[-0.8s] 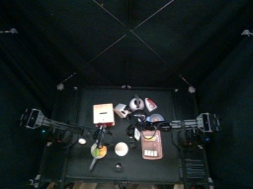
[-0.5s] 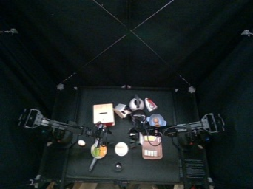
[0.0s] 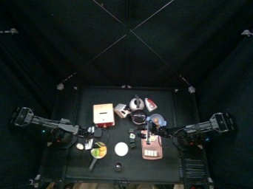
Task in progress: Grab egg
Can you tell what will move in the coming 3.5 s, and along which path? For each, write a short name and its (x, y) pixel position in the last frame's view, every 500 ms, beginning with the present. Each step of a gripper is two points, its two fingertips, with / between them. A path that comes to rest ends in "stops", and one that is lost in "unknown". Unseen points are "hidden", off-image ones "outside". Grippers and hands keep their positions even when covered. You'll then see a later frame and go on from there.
robot's left gripper: (102, 140)/(100, 149) (84, 153)/(82, 162) (77, 157)/(77, 167) (77, 150)/(77, 160) (78, 157)/(79, 166) (79, 161)/(81, 170) stops
robot's right gripper: (135, 137)/(136, 130) (138, 141)/(137, 134) (137, 142)/(136, 134) (135, 143)/(135, 135) stops

